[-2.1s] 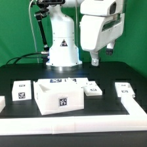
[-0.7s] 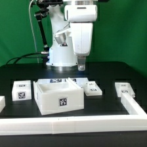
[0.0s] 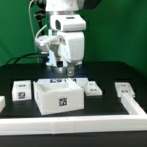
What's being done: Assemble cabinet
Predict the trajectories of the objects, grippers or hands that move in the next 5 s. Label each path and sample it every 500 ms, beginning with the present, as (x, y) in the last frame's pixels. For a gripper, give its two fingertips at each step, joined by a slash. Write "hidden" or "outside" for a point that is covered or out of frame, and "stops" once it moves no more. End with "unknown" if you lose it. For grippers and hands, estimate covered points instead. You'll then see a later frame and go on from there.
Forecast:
white cabinet body: (59, 97) (59, 97) (59, 97) (59, 97) (59, 97) (58, 96) (61, 97) (77, 101) (93, 105) (105, 106) (108, 107)
gripper: (69, 74)/(60, 67) (63, 77)/(54, 69) (60, 86)/(52, 77) (61, 91)/(53, 81) (60, 91)/(55, 84) (57, 88)/(57, 87) (58, 88)/(58, 87) (77, 91)/(77, 91) (98, 95)/(98, 94) (107, 97)/(107, 96) (110, 97)/(110, 96)

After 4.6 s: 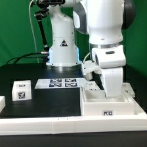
white cabinet door: (125, 90) (125, 90) (125, 90) (125, 90) (125, 90) (125, 90) (125, 90) (125, 90) (124, 89) (121, 86) (118, 84)
gripper: (108, 97)/(108, 96) (110, 97)/(109, 96) (112, 102)/(107, 92) (111, 90)/(105, 80) (115, 74)/(113, 68) (119, 79)/(118, 72) (126, 84)/(125, 77) (124, 88)/(124, 81) (123, 87)/(123, 84) (123, 86)/(123, 85) (112, 77)/(112, 76)

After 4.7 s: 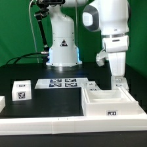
white cabinet door: (120, 84) (117, 83) (114, 82) (110, 81) (110, 81) (109, 82) (108, 82) (108, 82) (108, 79) (108, 80) (108, 81)
gripper: (119, 82)/(119, 81) (109, 77)/(109, 76) (109, 78)/(109, 78) (110, 78)/(109, 77) (109, 78)/(108, 77) (107, 79)/(107, 79) (107, 79)/(107, 79) (108, 79)/(107, 78) (107, 76)/(106, 75) (107, 76)/(106, 75) (107, 78)/(107, 77)

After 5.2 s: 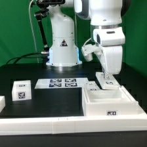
white cabinet door: (108, 81) (110, 84) (111, 86) (113, 89) (115, 94) (116, 96) stops
gripper: (107, 78)/(107, 77) (110, 81)/(110, 80) (110, 82)/(110, 81) (112, 86)/(111, 85) (114, 91)/(114, 90) (115, 93)/(115, 92) (116, 92)/(116, 91) (114, 86)/(110, 78) (99, 73)/(97, 68) (93, 77)/(92, 71) (90, 78)/(87, 73)

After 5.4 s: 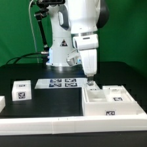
white cabinet door: (92, 89) (92, 89) (92, 87) (90, 85) (89, 82) (87, 80) (91, 82) (90, 83) (93, 83) (94, 85) (95, 87)
gripper: (91, 84)/(88, 78) (93, 88)/(91, 81) (92, 87)/(90, 84) (91, 86)/(91, 85) (89, 78)/(89, 77) (88, 76)/(88, 76) (91, 78)/(91, 78) (90, 79)/(90, 78) (94, 80)/(94, 79) (93, 81)/(93, 81) (94, 84)/(94, 83)

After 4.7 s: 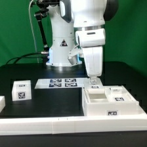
white cabinet door: (94, 86) (95, 88) (96, 90) (97, 94) (98, 97) stops
gripper: (94, 83)/(93, 82) (94, 84)/(94, 83) (95, 86)/(94, 85) (97, 90)/(96, 89) (98, 93)/(97, 92) (97, 94)/(96, 92) (92, 95)/(89, 86) (76, 79)/(82, 74) (76, 75)/(84, 72) (74, 75)/(90, 73) (78, 76)/(101, 72)

